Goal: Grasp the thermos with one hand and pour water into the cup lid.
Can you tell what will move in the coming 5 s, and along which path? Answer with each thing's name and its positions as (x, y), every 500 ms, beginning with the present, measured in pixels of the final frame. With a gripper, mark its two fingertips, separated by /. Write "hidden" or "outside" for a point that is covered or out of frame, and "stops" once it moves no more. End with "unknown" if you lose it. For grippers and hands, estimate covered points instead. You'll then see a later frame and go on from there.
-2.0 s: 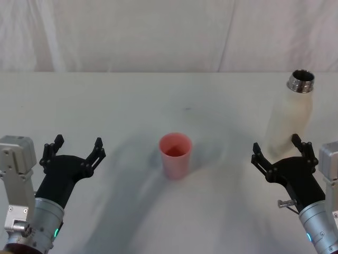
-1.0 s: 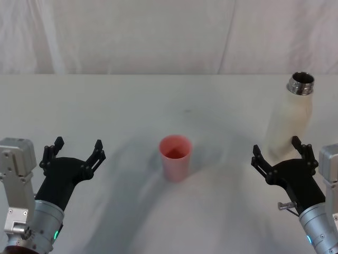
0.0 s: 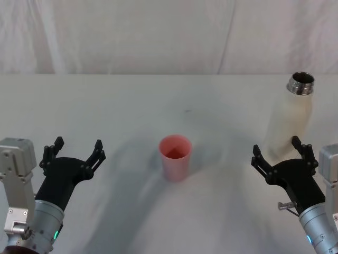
cream thermos with steel neck: (289, 116) (290, 120) (289, 122) (288, 122) (288, 122) (288, 122) (287, 123) (289, 124) (290, 123) stops
robot's right gripper: (255, 142)/(292, 135) (257, 144)/(295, 137) (265, 149)/(303, 143) (270, 148)/(308, 144) (270, 142)/(308, 138) (268, 136)/(305, 131) (266, 132)/(303, 127) (269, 130)/(305, 125) (270, 128)/(306, 123) (269, 125)/(304, 121) (268, 124)/(303, 120)

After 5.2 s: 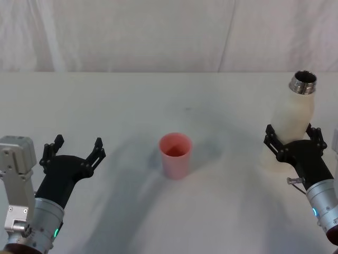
cream thermos with steel neck: (290, 121) (291, 120) (285, 115) (274, 107) (264, 99) (255, 100) (249, 106) (243, 113) (238, 119) (235, 122) (234, 126)
robot's right gripper: (269, 124)/(302, 120) (269, 124)/(302, 120) (269, 117)/(304, 110) (263, 106)/(300, 93) (245, 109)/(276, 85) (239, 112)/(266, 84) (232, 123)/(252, 93) (229, 129)/(243, 98) (226, 136)/(235, 105) (224, 138)/(231, 107) (224, 141)/(228, 111)

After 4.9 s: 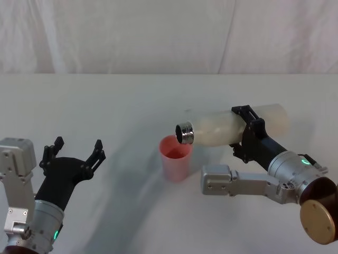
cream thermos with steel neck: (233, 126) (236, 124) (238, 120) (239, 116) (239, 115) (239, 115) (239, 115) (240, 116) (241, 115) stops
robot's right gripper: (224, 141)/(229, 111) (226, 139)/(229, 109) (229, 136)/(231, 106) (230, 134)/(232, 104) (231, 133)/(233, 103) (230, 133)/(231, 103) (230, 133)/(231, 103) (231, 132)/(232, 102) stops

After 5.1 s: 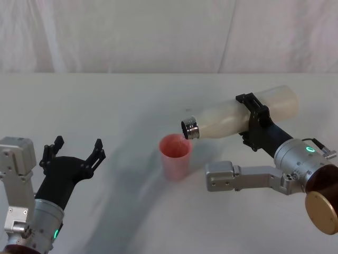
cream thermos with steel neck: (241, 113) (241, 112) (240, 112) (238, 112) (233, 111) (229, 108) (229, 102) (231, 97) (237, 91) (247, 91) (261, 97)
robot's right gripper: (233, 130)/(233, 100) (233, 130)/(233, 101) (231, 131)/(232, 101) (230, 130)/(231, 100) (223, 130)/(229, 98) (218, 123)/(230, 91) (215, 117)/(233, 84) (217, 113)/(241, 82) (218, 108)/(247, 80) (228, 106)/(260, 82) (241, 108)/(274, 90)

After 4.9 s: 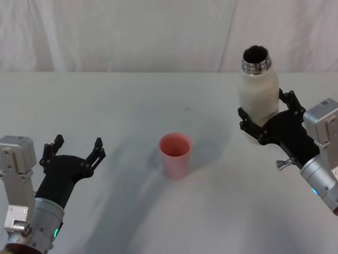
cream thermos with steel neck: (258, 95) (270, 105) (275, 116) (277, 118) (277, 117) (277, 117) (277, 117) (277, 118) stops
robot's right gripper: (238, 108)/(271, 88) (250, 113)/(283, 98) (253, 121)/(286, 108) (257, 122)/(289, 112) (257, 122)/(288, 113) (257, 122)/(288, 113) (256, 122)/(289, 112) (256, 122)/(289, 113) (259, 124)/(292, 115) (258, 124)/(291, 115) (257, 126)/(291, 116)

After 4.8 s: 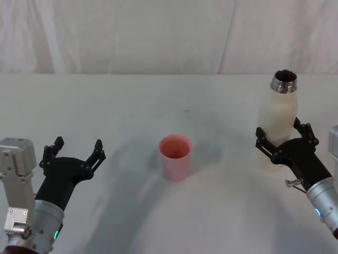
robot's right gripper: (257, 125)/(290, 116) (258, 127)/(292, 117) (261, 129)/(294, 120) (263, 131)/(297, 122) (265, 134)/(299, 125) (271, 148)/(306, 139) (256, 162)/(291, 152) (243, 164)/(277, 152) stops

